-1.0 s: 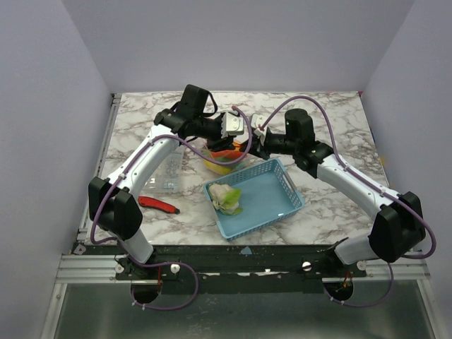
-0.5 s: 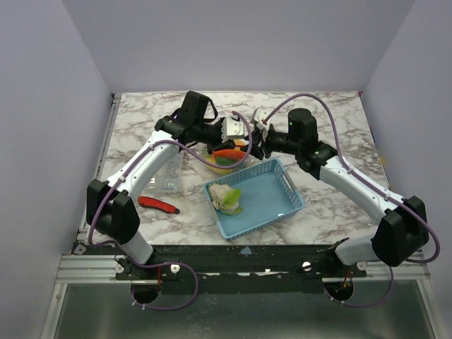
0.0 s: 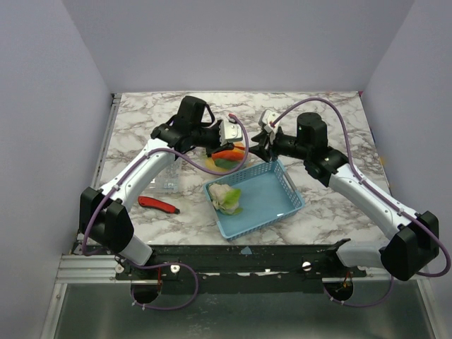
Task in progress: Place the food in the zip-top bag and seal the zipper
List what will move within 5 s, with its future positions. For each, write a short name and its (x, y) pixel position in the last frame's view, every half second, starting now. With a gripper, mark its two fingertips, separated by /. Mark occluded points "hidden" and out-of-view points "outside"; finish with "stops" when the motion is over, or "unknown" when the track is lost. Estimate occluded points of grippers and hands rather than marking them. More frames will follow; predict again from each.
robot's left gripper: (234, 147)/(234, 148) (235, 148)/(235, 148) (235, 148)/(235, 149) (235, 150)/(235, 151) (234, 151)/(234, 151) (235, 153)/(235, 154) (235, 153)/(235, 154) (236, 152)/(236, 156) (240, 147)/(240, 159) (240, 147)/(240, 149) (235, 142)/(236, 144)
robot's right gripper: (247, 149)/(250, 140) (246, 152)/(247, 149) (244, 154)/(245, 150) (243, 152)/(243, 151) (236, 150)/(236, 149) (234, 152)/(237, 142) (242, 156)/(245, 151) (242, 155)/(242, 155) (240, 154)/(240, 154) (241, 150)/(241, 150) (248, 139)/(248, 139)

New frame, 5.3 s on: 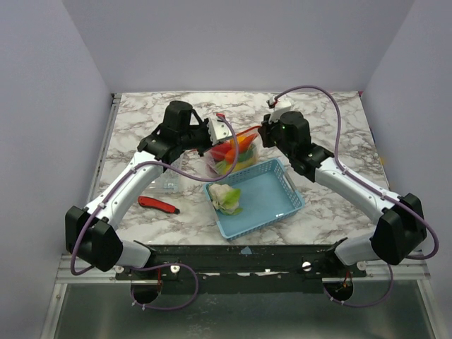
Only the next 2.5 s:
clear zip-top bag of toy food: (234, 152) (244, 147) (260, 133) (295, 116) (302, 116) (302, 116)
robot's left gripper: (223, 139)/(223, 141) (211, 139)/(212, 140) (189, 118)/(210, 139) (180, 126)/(204, 143) (172, 134)/(197, 151) (123, 129)/(159, 142)
robot's right gripper: (261, 128)/(261, 128) (274, 123)/(274, 123) (284, 112)/(284, 112) (328, 131)/(328, 131) (329, 130)/(343, 138) (329, 99)/(351, 107)

